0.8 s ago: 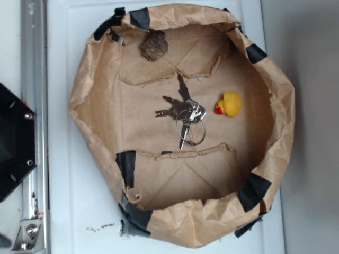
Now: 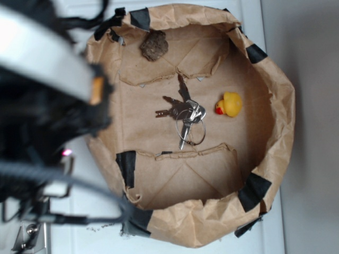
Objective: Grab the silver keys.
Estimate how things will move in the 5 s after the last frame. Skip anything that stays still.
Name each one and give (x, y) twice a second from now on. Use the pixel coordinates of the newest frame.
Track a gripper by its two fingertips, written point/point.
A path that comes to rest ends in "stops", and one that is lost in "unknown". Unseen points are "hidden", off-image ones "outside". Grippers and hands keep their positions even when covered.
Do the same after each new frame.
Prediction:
robot's right gripper: (71, 90)/(62, 169) (163, 68)/(120, 128) (203, 86)/(158, 125) (209, 87)/(165, 124) (202, 93)/(159, 127) (194, 103)/(153, 126) (192, 110)/(149, 129) (185, 121)/(143, 139) (194, 128)/(154, 146) (208, 130)/(179, 147) (207, 135)/(194, 144)

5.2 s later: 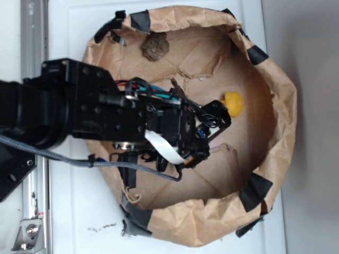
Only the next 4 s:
silver keys on a ring: (181, 114) (179, 112) (179, 112) (183, 99) hidden hidden hidden hidden hidden
yellow rubber duck: (231, 104) (231, 104) hidden (238, 56) (239, 50) (244, 60) hidden hidden (237, 65)
brown paper bag: (185, 125) (185, 125) (185, 120) (186, 106) (185, 117) (185, 121) (183, 125) stops
robot's right gripper: (211, 136)/(201, 143) (208, 135)/(199, 142) (195, 104)/(184, 114) (197, 93)/(185, 104) (200, 109)/(189, 119) (225, 103)/(218, 115) (220, 74)/(211, 89) (221, 72)/(213, 86) (199, 78)/(190, 91)

